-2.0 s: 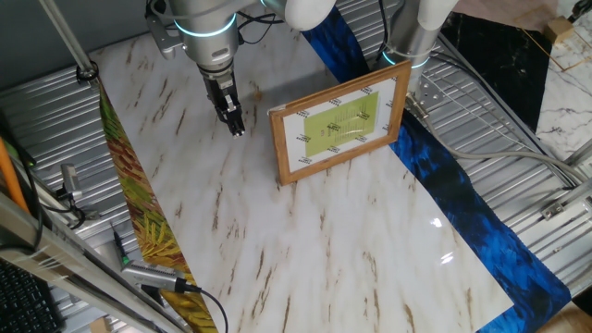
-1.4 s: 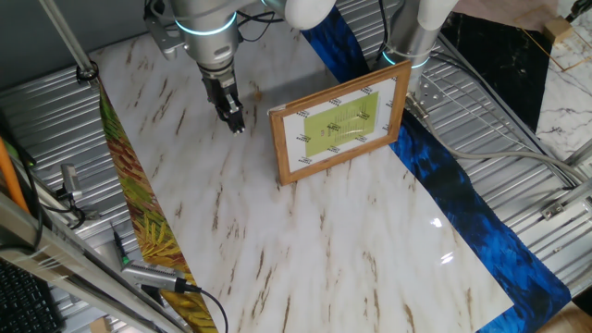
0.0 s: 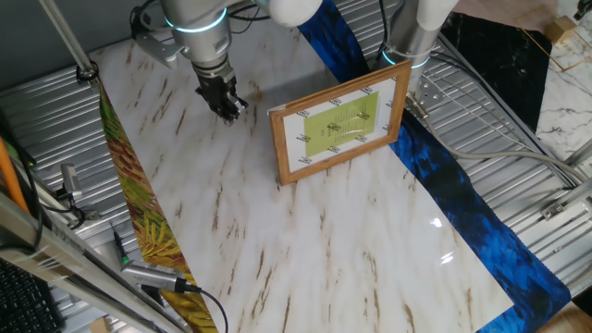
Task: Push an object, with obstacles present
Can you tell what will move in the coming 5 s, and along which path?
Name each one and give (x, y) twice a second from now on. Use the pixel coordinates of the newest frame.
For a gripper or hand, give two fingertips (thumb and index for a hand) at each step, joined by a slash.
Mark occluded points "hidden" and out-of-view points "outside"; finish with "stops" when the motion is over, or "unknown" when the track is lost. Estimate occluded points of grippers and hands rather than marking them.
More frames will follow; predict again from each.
gripper: (229, 123)/(229, 123) (221, 124)/(221, 124) (200, 118)/(200, 118) (196, 115)/(196, 115) (196, 115)/(196, 115) (197, 115)/(197, 115) (218, 100)/(218, 100) (234, 90)/(234, 90) (236, 89)/(236, 89) (237, 88)/(237, 88) (244, 82)/(244, 82)

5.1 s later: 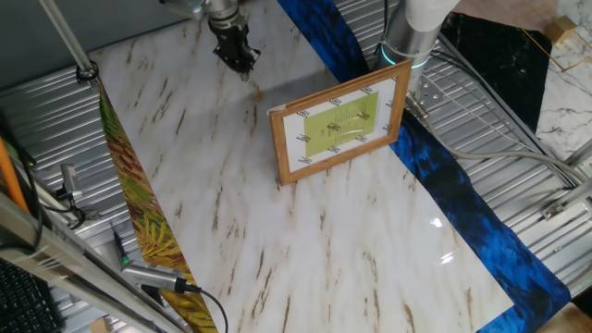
small wooden cube: (258, 95) (258, 95) (258, 95) (258, 95) (258, 95) (258, 95) (258, 95) (258, 95) (258, 95) (256, 99) (256, 108)
gripper: (245, 81)/(245, 81) (246, 84)/(246, 84) (251, 83)/(251, 83) (255, 84)/(255, 84) (257, 85)/(257, 85) (257, 85)/(257, 85) (259, 86)/(259, 86) (260, 88)/(260, 88) (260, 90)/(260, 90) (254, 95)/(254, 95) (250, 110)/(250, 110)

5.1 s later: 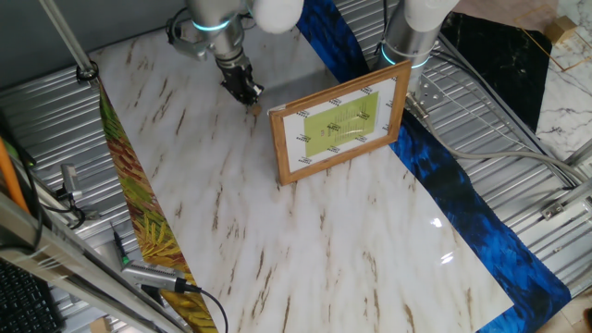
small wooden cube: (256, 110) (256, 110) (256, 110) (256, 110) (256, 111) (256, 111) (254, 113) (252, 115) (250, 119) (247, 123) (244, 127)
large wooden block: (559, 30) (559, 30) (559, 30) (559, 30) (559, 30) (559, 30) (559, 30) (559, 30) (559, 30) (548, 26) (531, 19)
human hand: outside outside outside outside outside outside outside outside (561, 19)/(569, 34) (548, 16)/(557, 32) (526, 11)/(537, 29)
gripper: (250, 111)/(250, 111) (247, 109)/(247, 109) (250, 104)/(250, 104) (261, 100)/(261, 100) (260, 104)/(260, 104) (258, 107)/(258, 107) (258, 109)/(258, 109) (255, 111)/(255, 111) (253, 113)/(253, 113) (249, 117)/(249, 117) (245, 122)/(245, 122)

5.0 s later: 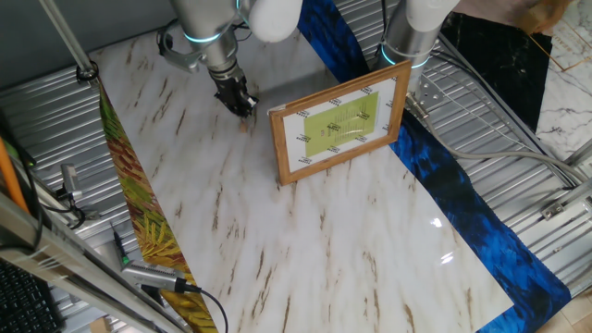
small wooden cube: (244, 127) (243, 128) (243, 128) (243, 128) (243, 128) (243, 128) (243, 128) (242, 130) (239, 133) (237, 136) (236, 138)
large wooden block: (531, 19) (505, 46) stops
human hand: (526, 11)/(537, 29) (504, 34)/(511, 56) (516, 24)/(520, 40) (530, 11)/(531, 20) outside outside outside outside outside outside outside

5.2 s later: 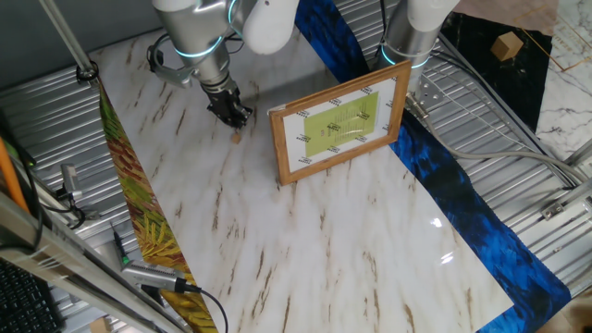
small wooden cube: (236, 139) (233, 143) (230, 147) (228, 152) (227, 153) (227, 153) (227, 153) (227, 153) (226, 155) (225, 160) (225, 165)
gripper: (239, 133)/(239, 133) (238, 133)/(238, 133) (236, 139)/(236, 139) (232, 147)/(232, 147) (233, 147)/(233, 147) (233, 148)/(233, 148) (233, 147)/(233, 147) (231, 142)/(231, 142) (228, 135)/(228, 135) (225, 144)/(225, 144) (230, 159)/(230, 159)

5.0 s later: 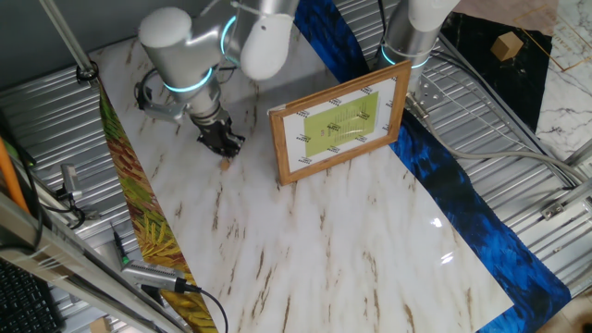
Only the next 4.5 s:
small wooden cube: (225, 165) (222, 169) (221, 169) (221, 169) (221, 170) (222, 175) (228, 182) (232, 184) stops
gripper: (231, 162)/(231, 162) (230, 168)/(230, 168) (227, 164)/(227, 164) (223, 161)/(223, 161) (220, 165)/(220, 165) (220, 174)/(220, 174) (226, 180)/(226, 180) stops

